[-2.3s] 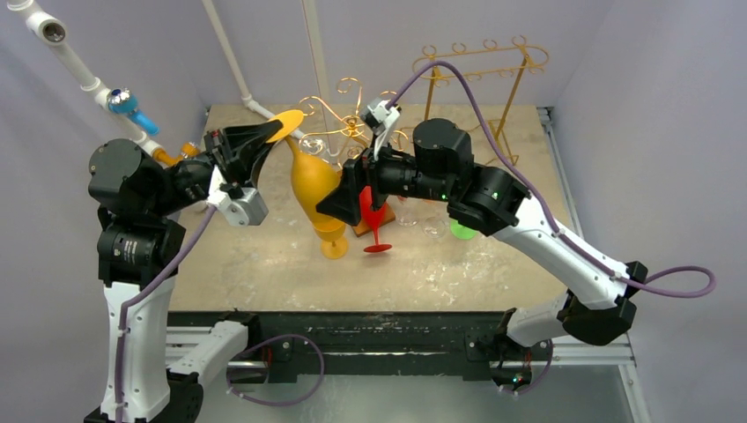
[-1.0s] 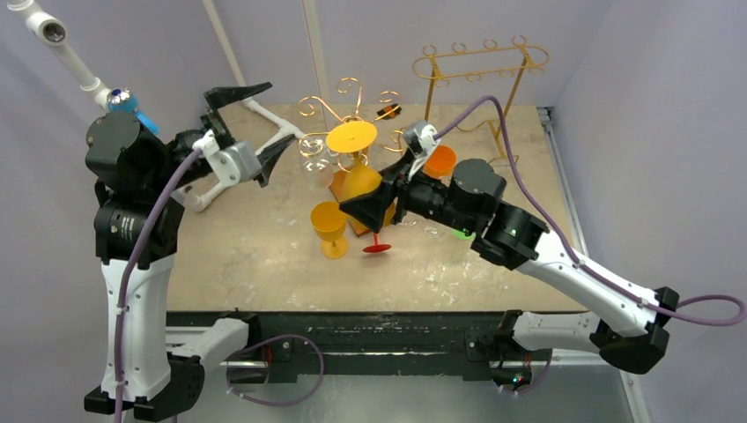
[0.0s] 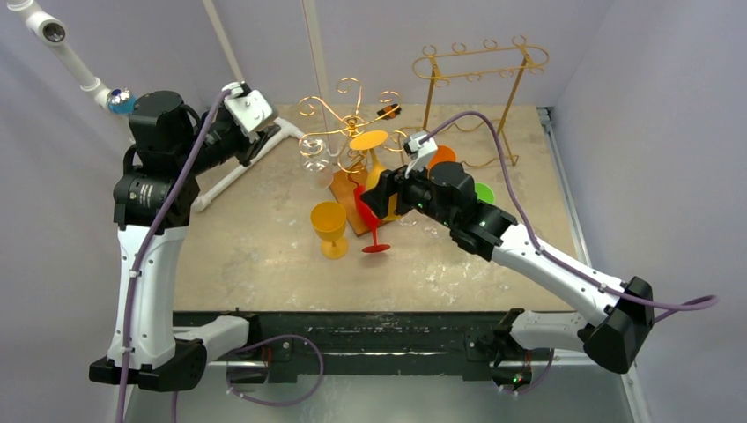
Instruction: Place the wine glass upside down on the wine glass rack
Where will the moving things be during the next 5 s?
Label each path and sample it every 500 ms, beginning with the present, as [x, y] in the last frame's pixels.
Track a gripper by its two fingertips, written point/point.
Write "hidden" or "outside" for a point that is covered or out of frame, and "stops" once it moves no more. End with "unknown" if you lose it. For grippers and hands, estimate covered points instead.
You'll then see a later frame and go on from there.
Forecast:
yellow wine glass: [378, 179] [374, 180] [368, 181] [364, 181] [361, 182] [359, 186] [360, 189] [367, 194] [366, 192] [355, 190] [354, 190]
robot's left gripper: [274, 118]/[280, 126] [279, 129]/[288, 143] [283, 140]/[292, 155] [288, 144]/[297, 159] [291, 141]/[300, 156] stops
robot's right gripper: [363, 194]/[387, 182] [358, 195]/[381, 184] [353, 197]/[377, 186] [349, 196]/[372, 185] [346, 197]/[368, 185] [343, 202]/[365, 188] [344, 206]/[365, 191] [349, 209]/[369, 194] [352, 210]/[377, 193] [365, 216]/[391, 199] [396, 130]/[422, 119]

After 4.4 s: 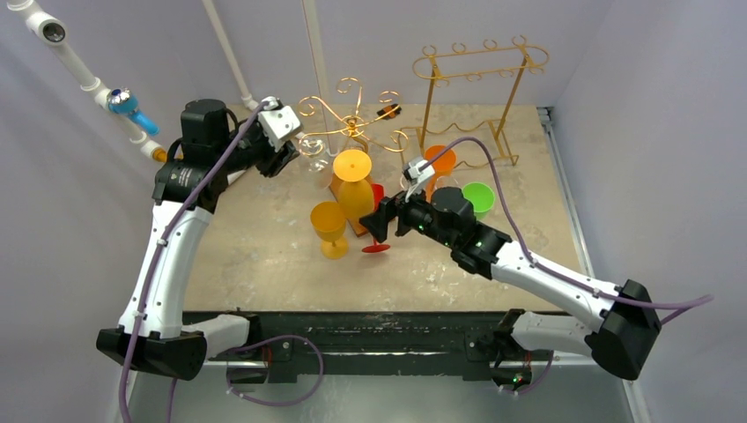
gold spiral rack with wooden base: [356, 157] [356, 157] [356, 157] [356, 157] [356, 157] [360, 157] [365, 159] [371, 162] stops
robot's left gripper: [290, 137]/[300, 152] [290, 137]/[300, 152] [289, 136]/[299, 151] [290, 138]/[300, 153] [292, 139]/[302, 154] [293, 136]/[303, 150] [299, 132]/[308, 146] [302, 126]/[311, 140] [293, 115]/[309, 137] [282, 107]/[308, 142] [275, 104]/[303, 140]
robot's right gripper: [361, 217]/[387, 200] [392, 147]/[417, 134] [395, 118]/[421, 112] [388, 92]/[414, 90] [387, 94]/[399, 94] [403, 97]/[404, 97] [414, 103]/[414, 103] [425, 112]/[425, 112] [420, 116]/[443, 122] [440, 124]/[469, 132] [441, 153]/[465, 157]

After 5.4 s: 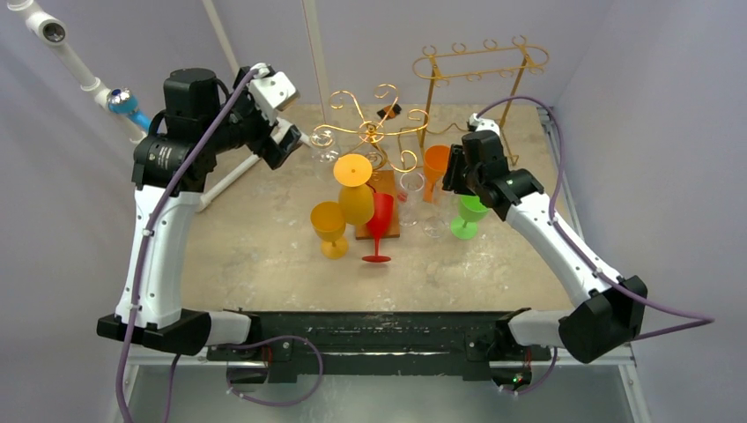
clear champagne flute: [440, 203] [446, 182] [477, 165] [460, 130] [427, 96] [383, 86] [374, 96] [365, 106] [347, 127] [333, 140] [325, 139]
robot's left gripper: [273, 105]/[302, 142] [277, 112]/[304, 148] [285, 118]/[311, 155] [292, 113]/[317, 150] [314, 87]/[335, 118] [323, 84]/[342, 110] [327, 88]/[331, 92] [314, 72]/[318, 77] [294, 76]/[299, 83] [288, 78]/[292, 86] [283, 79]/[287, 87]
robot's right gripper: [446, 179]/[460, 181] [457, 181]/[459, 181] [496, 152]/[499, 153] [526, 120]/[529, 121] [462, 80]/[465, 80] [424, 73]/[426, 73] [412, 87]/[415, 87] [414, 118]/[436, 107] [414, 107]/[446, 87] [329, 145]/[356, 123] [318, 159]/[335, 138]

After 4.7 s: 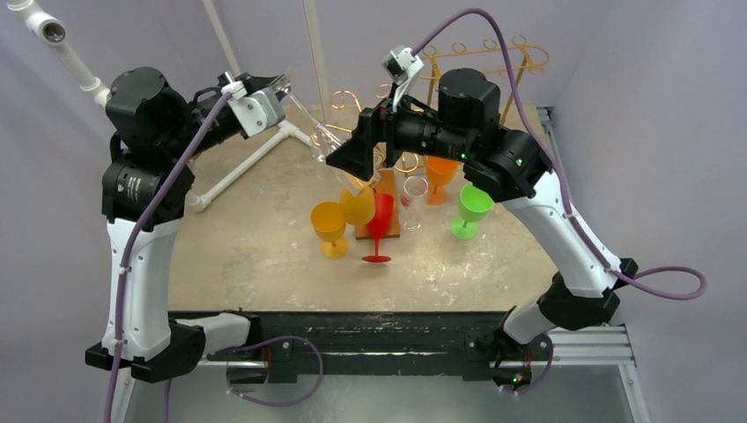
clear champagne flute: [329, 139] [324, 139] [342, 144] [400, 158] [426, 187] [432, 187] [435, 184] [430, 182] [420, 182] [414, 182] [410, 182]
robot's left gripper: [286, 78]/[290, 86] [280, 79]/[285, 87] [273, 67]/[291, 98] [269, 71]/[301, 125] [273, 88]/[304, 135] [275, 99]/[305, 144] [279, 105]/[307, 147] [278, 106]/[307, 148] [279, 105]/[307, 147] [280, 108]/[307, 149] [288, 118]/[312, 154]
robot's right gripper: [328, 155]/[353, 131] [312, 164]/[326, 146] [318, 165]/[332, 149] [397, 166]/[417, 154] [417, 202]/[438, 194] [421, 191]/[443, 186] [420, 192]/[441, 187] [418, 189]/[439, 184] [403, 193]/[423, 186] [398, 189]/[417, 183] [394, 189]/[413, 182]

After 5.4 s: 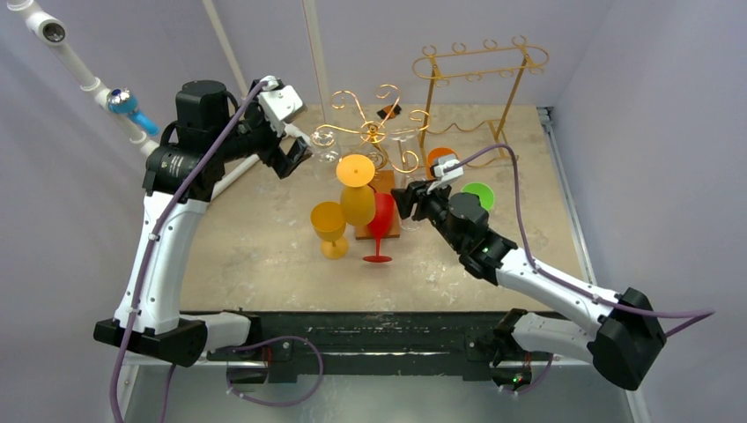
robot's right gripper: [393, 189]/[412, 182] [390, 193]/[409, 185] [391, 199]/[409, 190] [391, 202]/[408, 192] [393, 206]/[410, 195] [394, 206]/[410, 196] [389, 204]/[405, 194] [389, 201]/[405, 191] [390, 197]/[407, 187] stops

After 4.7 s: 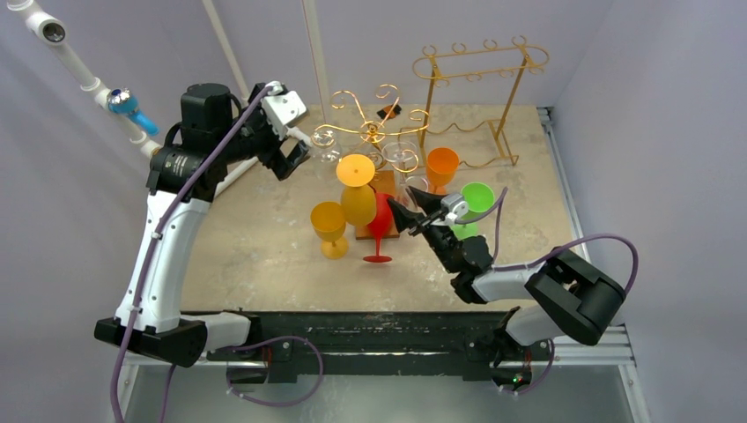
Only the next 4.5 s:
robot's left gripper: [286, 118]/[310, 154] [286, 118]/[310, 155] [295, 94]/[320, 131] [378, 99]/[390, 141] [371, 91]/[385, 133] [374, 96]/[387, 137] [379, 107]/[390, 148] [382, 112]/[393, 153] [394, 115]/[403, 156] [394, 116]/[403, 157]
robot's right gripper: [389, 196]/[407, 186] [389, 187]/[407, 177] [389, 187]/[407, 176] [388, 187]/[406, 177] [387, 187]/[404, 176] [386, 188]/[403, 176] [384, 185]/[401, 172] [384, 184]/[402, 171] [390, 185]/[408, 174] [393, 191]/[411, 182]

